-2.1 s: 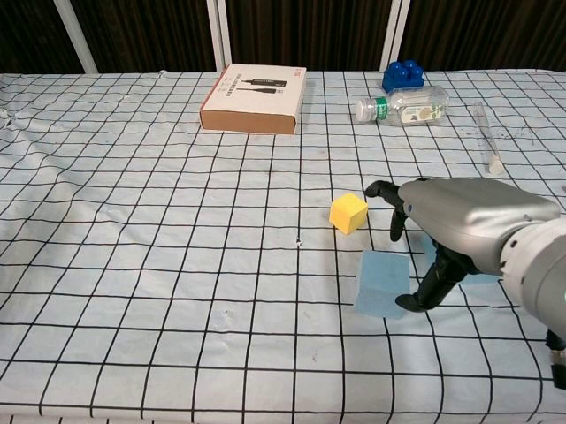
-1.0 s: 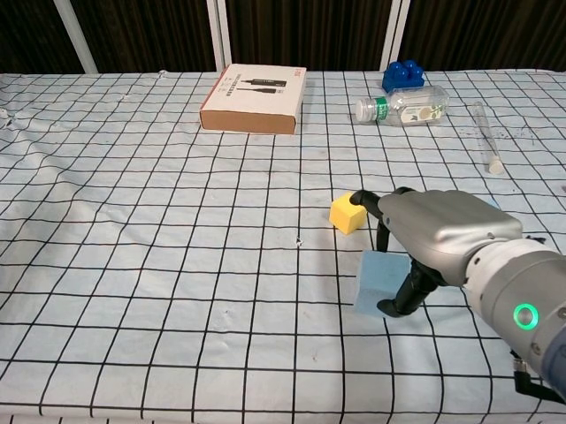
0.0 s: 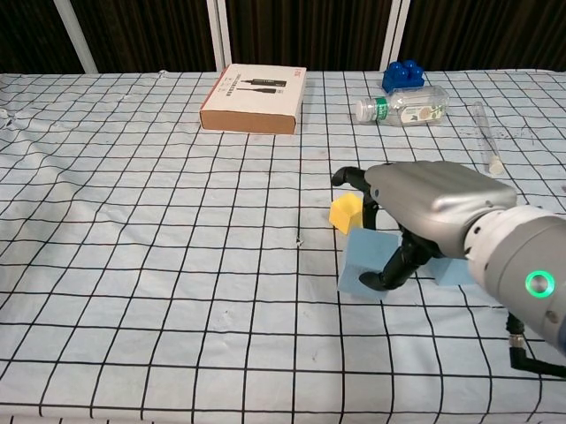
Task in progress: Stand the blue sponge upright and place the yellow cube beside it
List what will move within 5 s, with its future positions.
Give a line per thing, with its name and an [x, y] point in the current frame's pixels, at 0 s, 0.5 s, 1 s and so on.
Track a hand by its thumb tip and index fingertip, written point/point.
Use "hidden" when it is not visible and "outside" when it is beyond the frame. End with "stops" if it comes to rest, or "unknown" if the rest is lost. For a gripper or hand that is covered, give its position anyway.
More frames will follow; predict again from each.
small blue sponge cube: [368, 263] [375, 227] [372, 229] [384, 237] [397, 243] [408, 249] [415, 248] stops
silver and black robot hand: [362, 278]/[370, 233] [375, 240]/[371, 197] [374, 241]/[366, 200] [387, 249]/[376, 208] [400, 255]/[389, 215] [411, 261]/[400, 221] [417, 261]/[406, 220] [420, 261]/[408, 222] [422, 261]/[409, 223] [423, 261]/[407, 223] [421, 259]/[402, 220]

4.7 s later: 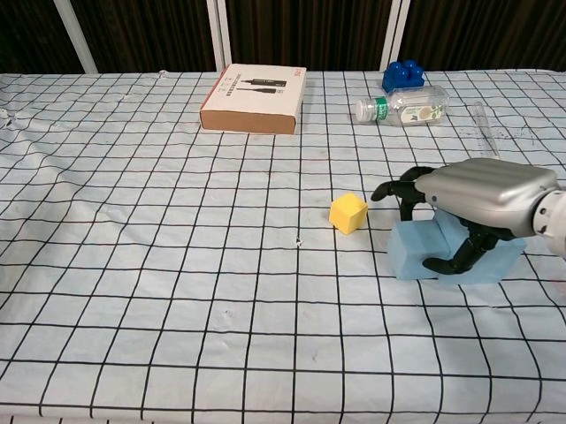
silver and black robot hand: [424, 263]/[407, 223] [419, 257]/[398, 217] [399, 225]/[382, 187] [358, 200]/[359, 165] [339, 207]/[350, 174] [340, 216]/[353, 186] [337, 219]/[354, 192] [337, 221]/[354, 194] [337, 221]/[353, 195] [335, 214]/[351, 187] [336, 216]/[349, 185]

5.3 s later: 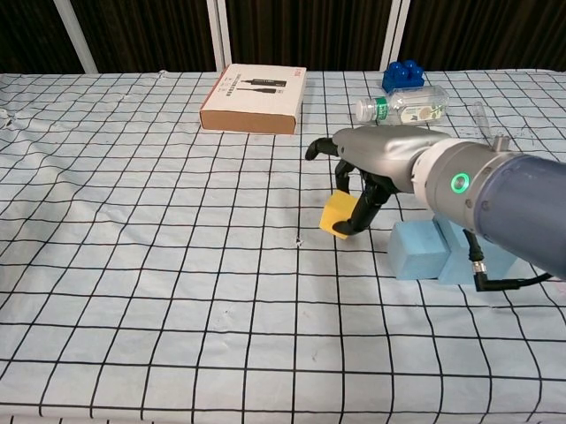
yellow cube: [341, 215] [356, 236] [365, 242] [369, 245] [373, 250] [377, 254] stops
silver and black robot hand: [335, 227]/[344, 193] [352, 251]/[357, 216] [363, 259]/[363, 223] [369, 261]/[364, 225] [374, 266]/[367, 230] [379, 269]/[370, 235] [382, 269]/[370, 236] [382, 272]/[367, 236] [373, 276]/[348, 235] [374, 293]/[349, 254] [378, 300]/[356, 264]

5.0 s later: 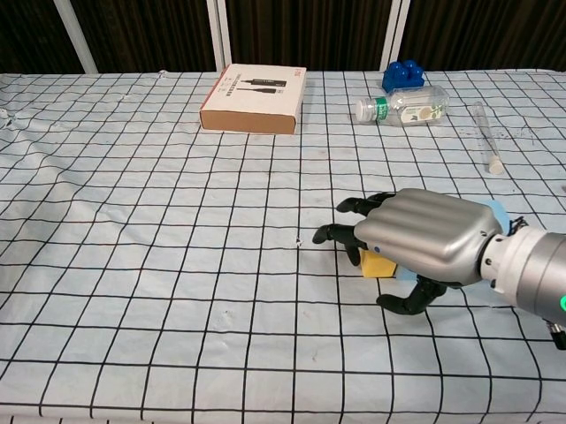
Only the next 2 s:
silver and black robot hand: [378, 300]/[356, 264] [384, 297]/[362, 261] [386, 297]/[364, 261] [409, 253]/[383, 206] [473, 140]/[440, 71]

